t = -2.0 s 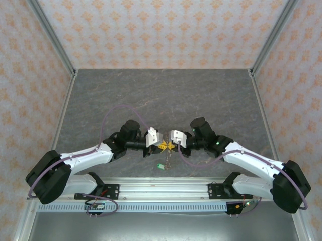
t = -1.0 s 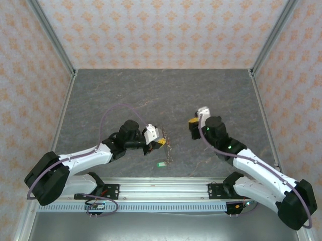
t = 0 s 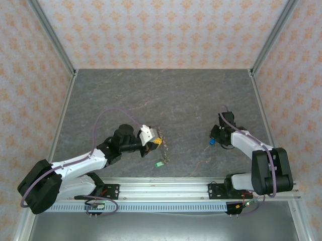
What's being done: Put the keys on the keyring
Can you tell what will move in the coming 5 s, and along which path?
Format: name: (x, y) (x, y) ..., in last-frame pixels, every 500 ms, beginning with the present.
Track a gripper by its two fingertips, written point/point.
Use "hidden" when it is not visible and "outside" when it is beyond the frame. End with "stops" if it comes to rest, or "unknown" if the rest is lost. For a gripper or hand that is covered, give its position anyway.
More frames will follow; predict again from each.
robot's right gripper: (214, 135)/(217, 137) (212, 136)/(214, 137) (211, 137)/(215, 140) (213, 137)/(218, 140) (211, 139)/(214, 141) (211, 137)/(213, 138) (212, 135)/(213, 136) (211, 136)/(212, 137) (211, 137)/(212, 137) (211, 137)/(212, 137) (210, 135)/(210, 135)

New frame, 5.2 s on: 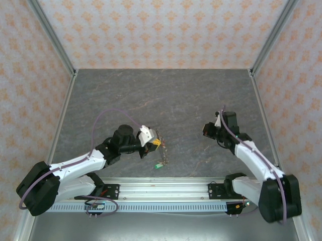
metal keyring holder with small rings: (160, 146) (161, 146) (163, 146) (164, 146) (164, 147) (164, 147) (163, 147) (164, 147) (164, 147) (165, 148) (165, 151)
key with green tag: (159, 165) (159, 165) (159, 165) (159, 165) (159, 166) (159, 166) (159, 166) (160, 166) (160, 167) (160, 167) (162, 171)
key with blue tag: hidden hidden hidden (171, 144) (167, 145) (166, 146) (166, 147) hidden hidden (167, 147) (167, 151)
key with red tag: (163, 144) (164, 144) (164, 144) (165, 144) (165, 145) hidden hidden hidden hidden (168, 146) (167, 149)
robot's left gripper: (160, 143)/(160, 143) (160, 142)/(160, 142) (161, 144)/(161, 144) (163, 143)/(163, 143) (163, 144)/(163, 144) (163, 145)/(163, 145) (162, 144)/(162, 144) (163, 144)/(163, 144) (163, 144)/(163, 144) (163, 146)/(163, 146) (164, 148)/(164, 148)
robot's right gripper: (205, 128)/(205, 128) (182, 134)/(182, 134) (176, 140)/(176, 140) (171, 141)/(171, 141) (165, 143)/(165, 143) (163, 142)/(163, 142) (165, 139)/(165, 139) (167, 140)/(167, 140) (168, 141)/(168, 141) (171, 145)/(172, 142) (170, 146)/(171, 143)

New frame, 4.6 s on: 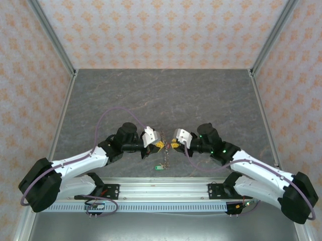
key with green tag: (160, 167) (163, 172) (163, 173) (163, 174) (163, 174) (166, 174) (165, 174) (165, 174) (165, 174) (168, 175) (170, 176)
robot's right gripper: (172, 144)/(173, 141) (170, 146)/(170, 144) (169, 150)/(169, 147) (170, 150)/(171, 147) (172, 152)/(172, 148) (169, 151)/(169, 147) stops

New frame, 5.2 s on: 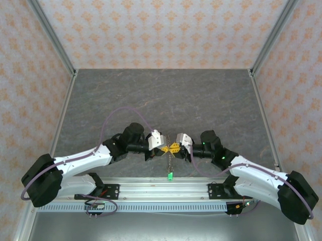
key with green tag: (170, 176) (169, 176) (170, 176) (169, 176) (169, 177) (169, 177) (169, 176) (170, 176) (171, 174) (171, 172) (171, 169)
robot's left gripper: (168, 150)/(168, 150) (169, 149)/(169, 149) (166, 148)/(167, 151) (166, 148)/(167, 154) (167, 149)/(168, 151) (168, 150)/(168, 150) (169, 149)/(169, 149) (169, 149)/(169, 149) (169, 148)/(169, 148) (166, 145)/(166, 145) (164, 144)/(164, 144)

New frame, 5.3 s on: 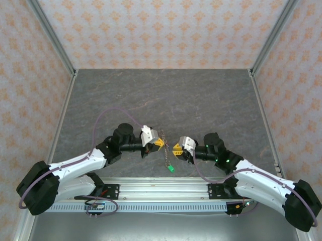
metal keyring holder with small rings: (165, 148) (165, 149) (166, 151) (167, 151) (167, 152) (167, 152) (168, 152) (169, 152) stops
robot's left gripper: (164, 143)/(164, 143) (165, 146)/(165, 146) (166, 147)/(166, 147) (167, 147)/(167, 147) (168, 148)/(168, 148) (168, 149)/(168, 149) (168, 150)/(168, 150) (169, 148)/(169, 149) (170, 149)/(170, 149) stops
robot's right gripper: (173, 151)/(174, 148) (171, 148)/(172, 145) (170, 146)/(171, 143) (170, 150)/(171, 146) (173, 145)/(174, 142) (171, 149)/(172, 146) (170, 149)/(170, 148) (171, 148)/(171, 148) (172, 148)/(172, 148) (172, 150)/(172, 149) (175, 150)/(176, 147)

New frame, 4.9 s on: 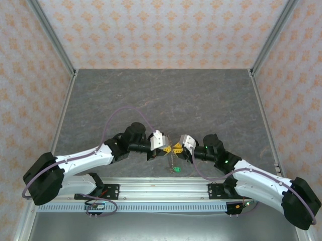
key with green tag: (176, 169) (174, 171) (171, 172) stops

